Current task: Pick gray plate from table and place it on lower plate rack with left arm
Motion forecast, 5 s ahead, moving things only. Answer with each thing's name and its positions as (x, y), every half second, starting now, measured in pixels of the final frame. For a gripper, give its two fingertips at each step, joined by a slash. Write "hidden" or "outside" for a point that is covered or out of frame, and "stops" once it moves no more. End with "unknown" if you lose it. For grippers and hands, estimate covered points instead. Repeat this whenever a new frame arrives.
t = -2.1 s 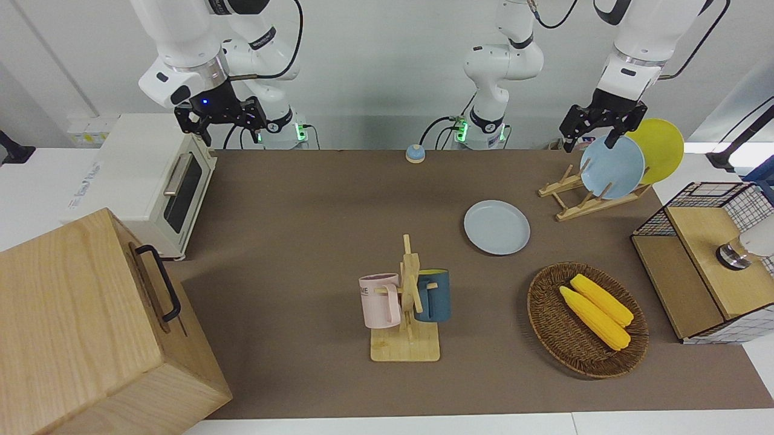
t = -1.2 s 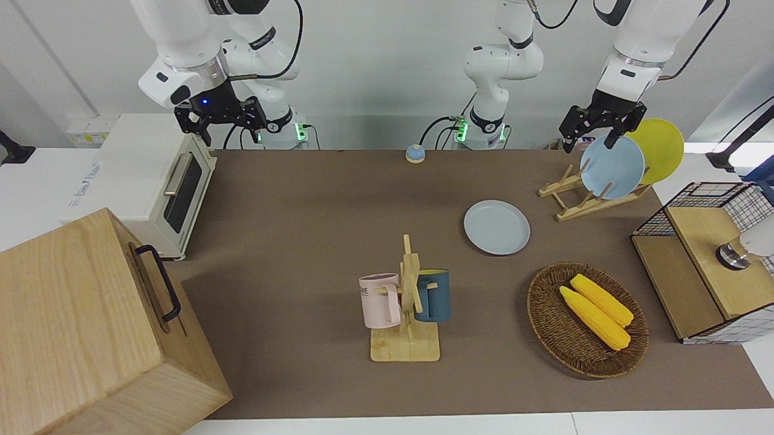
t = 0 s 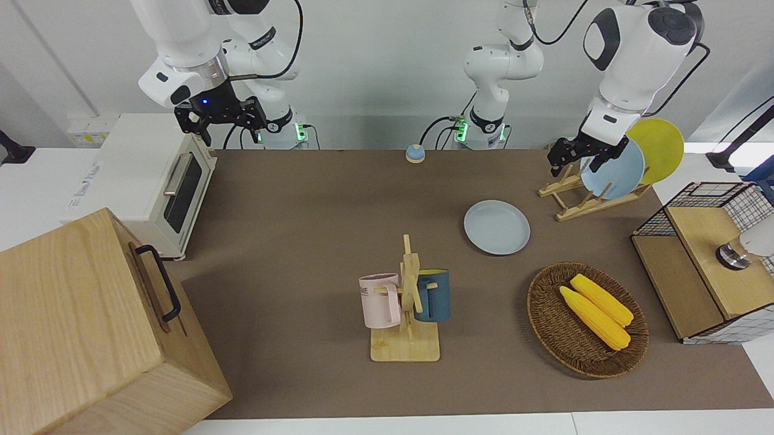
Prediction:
gray plate: (497, 227) (497, 227) (497, 227) (497, 227) (497, 227) (497, 227) (496, 227) (497, 228) (502, 228) (513, 222) (537, 200)
robot's left gripper: (556, 174)/(592, 169) (539, 194)/(572, 190) (523, 205)/(554, 201) (515, 212)/(544, 207) (511, 217)/(539, 212) (508, 221)/(534, 216) (518, 221)/(523, 220) (521, 221)/(522, 220) (529, 219)/(530, 218) (542, 207)/(544, 206) (574, 179)/(575, 178)

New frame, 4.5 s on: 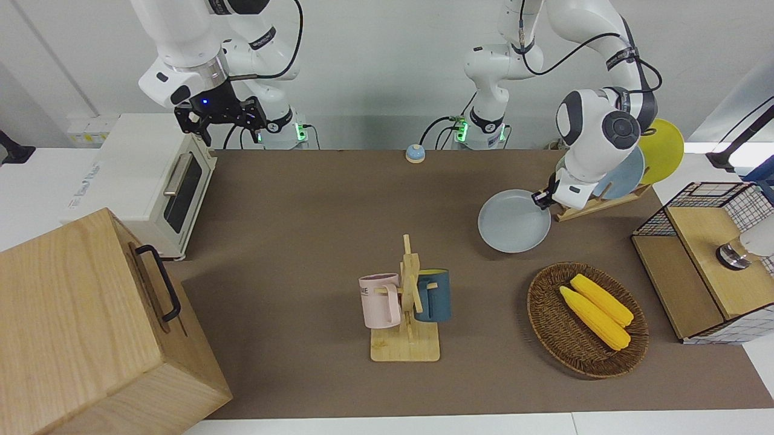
gray plate: (514, 221) (539, 198) (564, 176) (580, 166) (579, 175) (576, 180) stops
robot's left gripper: (544, 205)/(545, 205) (575, 177)/(576, 176) (595, 151)/(596, 151) (609, 139)/(611, 138) (603, 153)/(604, 153) (600, 160)/(601, 159) (595, 169)/(598, 167) (570, 187)/(595, 173) (554, 198)/(585, 179) (551, 196)/(582, 176) (562, 180)/(598, 165)

